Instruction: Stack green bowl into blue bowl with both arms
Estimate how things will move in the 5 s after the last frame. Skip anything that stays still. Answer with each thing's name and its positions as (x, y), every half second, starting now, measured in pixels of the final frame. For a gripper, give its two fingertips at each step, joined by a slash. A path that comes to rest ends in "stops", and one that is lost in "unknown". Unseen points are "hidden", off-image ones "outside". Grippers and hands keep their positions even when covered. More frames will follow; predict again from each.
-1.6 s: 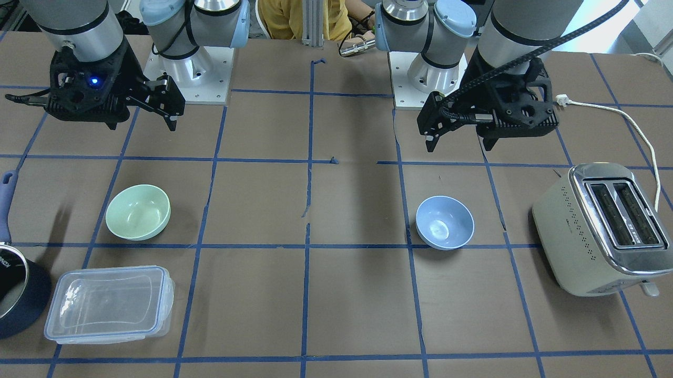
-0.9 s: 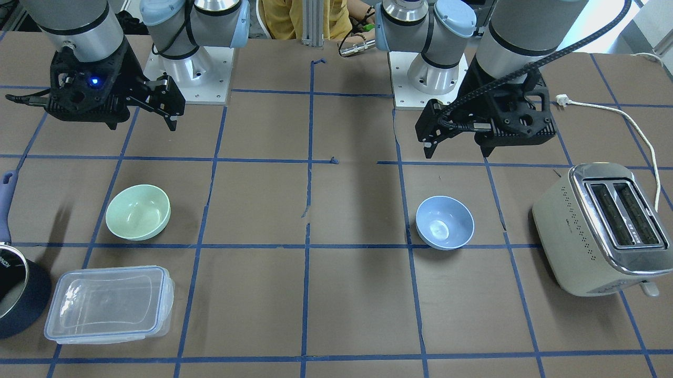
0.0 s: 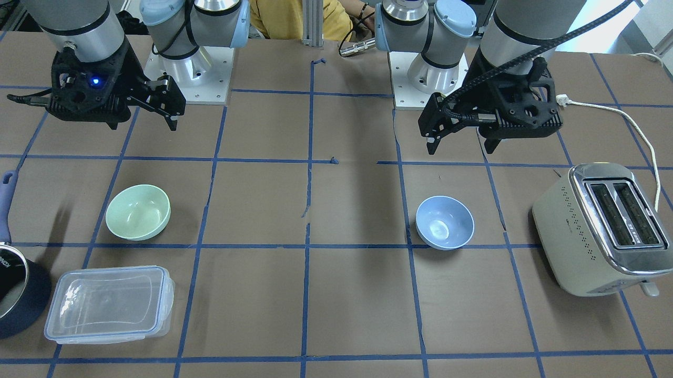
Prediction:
robot's left gripper: (488, 146)/(434, 148) (489, 146)/(435, 148) (488, 148)/(435, 150) (488, 149)/(435, 152) (489, 149)/(435, 151) (488, 149)/(435, 152) (487, 146)/(433, 149) (485, 144)/(431, 145) (484, 145)/(431, 146) (489, 154)/(436, 154) (508, 188)/(462, 186)

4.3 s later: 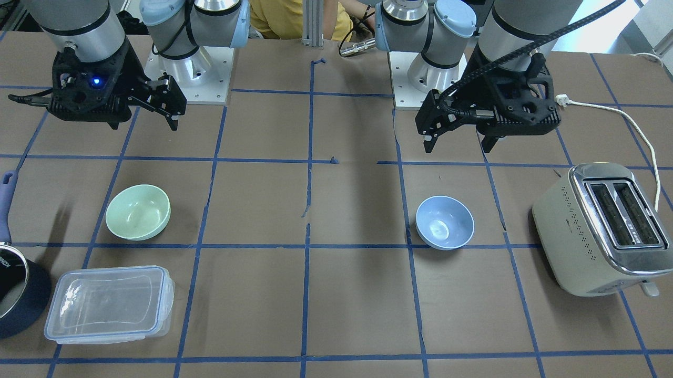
green bowl: (138, 212) (138, 212) (138, 212) (138, 212) (138, 212) (138, 212) (138, 212) (134, 211) (130, 209) (133, 210) (177, 207)
blue bowl: (445, 223) (445, 223) (445, 223) (443, 224) (440, 226) (437, 228) (390, 222) (340, 216) (306, 213) stops
robot's left gripper: (486, 147)/(432, 148) (501, 171)/(452, 171) (509, 206)/(467, 204) (498, 219)/(462, 217) (483, 225)/(460, 224) (463, 226)/(461, 226) (405, 217)/(403, 217) (346, 206)/(344, 206) (335, 209)/(333, 209) (354, 215)/(333, 216) (426, 204)/(380, 202)
robot's right gripper: (174, 127)/(120, 126) (174, 129)/(120, 127) (157, 143)/(105, 139) (154, 179)/(107, 174) (171, 202)/(128, 202) (184, 205)/(145, 206) (186, 203)/(152, 204) (169, 205)/(166, 205) (161, 209)/(159, 209) (160, 209)/(158, 209) (211, 210)/(209, 210)

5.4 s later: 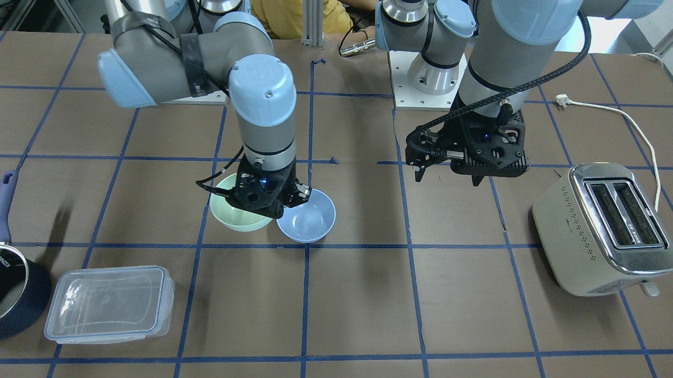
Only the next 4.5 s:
green bowl: (241, 203) (267, 202) (294, 201) (303, 203) (304, 207) stops
robot's left gripper: (473, 180)/(420, 178) (481, 172)/(428, 170) (479, 172)/(427, 170) (477, 173)/(426, 171) (477, 174)/(425, 172) (477, 173)/(426, 171) (482, 165)/(430, 165) (485, 158)/(432, 158) stops
robot's right gripper: (274, 209)/(272, 209) (314, 214)/(313, 213) (329, 213)/(327, 212) (338, 220)/(328, 216) (312, 236)/(274, 221) (247, 208)/(199, 200) (187, 162)/(134, 161) (179, 149)/(127, 148) (179, 142)/(126, 141) (178, 142)/(125, 141)

